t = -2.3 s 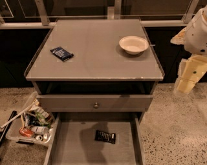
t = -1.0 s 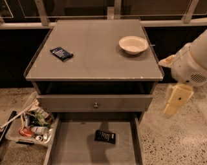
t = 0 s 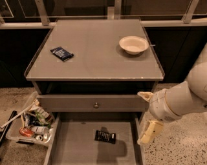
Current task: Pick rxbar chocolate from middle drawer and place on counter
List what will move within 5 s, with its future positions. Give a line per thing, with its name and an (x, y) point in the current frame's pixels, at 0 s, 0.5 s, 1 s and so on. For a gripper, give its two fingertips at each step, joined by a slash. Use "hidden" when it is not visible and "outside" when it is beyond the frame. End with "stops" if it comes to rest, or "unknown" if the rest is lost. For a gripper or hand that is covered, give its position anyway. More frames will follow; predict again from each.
white robot gripper with yellow fingers: (138, 93)/(139, 143) (134, 97)/(135, 146) (127, 104)/(126, 150) (120, 111)/(117, 154) (117, 116)/(114, 158) (116, 116)/(113, 157) (114, 116)/(111, 154) (113, 117)/(111, 153) (112, 120)/(111, 154) (112, 124)/(109, 155) (109, 125)/(106, 154)

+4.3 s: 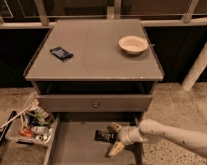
black chocolate rxbar: (105, 137) (105, 137) (105, 137) (104, 138) (104, 139) (104, 139) (103, 139) (103, 139) (103, 141) stops
white robot gripper with yellow fingers: (113, 123)/(110, 155) (110, 124)/(107, 155) (107, 128)/(104, 151) (105, 132)/(104, 145) (104, 134)/(103, 143) (104, 134)/(103, 143) (103, 135)/(103, 142) (103, 136)/(103, 139) (105, 132)/(105, 135) (105, 133)/(105, 136) (104, 134)/(105, 137)

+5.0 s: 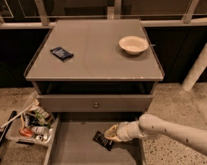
white robot gripper with yellow fingers: (104, 134)/(105, 137) (108, 128)/(104, 152) (111, 127)/(103, 160) (111, 129)/(102, 160) (112, 130)/(100, 160) (109, 132)/(100, 158) (108, 133)/(100, 156) (106, 134)/(100, 154) (105, 137)/(100, 152) (104, 140)/(101, 151) (105, 139)/(103, 150)

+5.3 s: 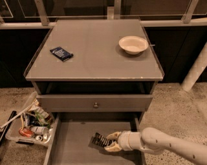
black chocolate rxbar: (103, 141) (108, 135) (112, 126) (114, 117) (116, 113) (117, 108) (119, 96) (119, 81) (117, 73) (114, 65) (108, 54)
white robot gripper with yellow fingers: (106, 138)/(105, 149) (110, 131)/(109, 142) (114, 121)/(113, 134) (117, 112)/(116, 125) (118, 108)/(118, 121) (120, 104)/(120, 117) (122, 91)/(123, 105) (121, 74)/(122, 89) (119, 66)/(121, 80) (116, 59)/(117, 73) (109, 48)/(111, 61)

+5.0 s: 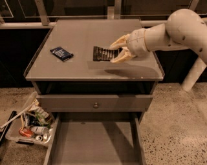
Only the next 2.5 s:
black chocolate rxbar: (108, 54) (105, 55) (103, 56) (103, 56) (105, 58) (105, 58)
white robot gripper with yellow fingers: (109, 48)/(111, 61) (107, 49)/(108, 62) (105, 50)/(106, 62) (105, 48)/(106, 62) (105, 43)/(105, 61) (109, 34)/(110, 70)

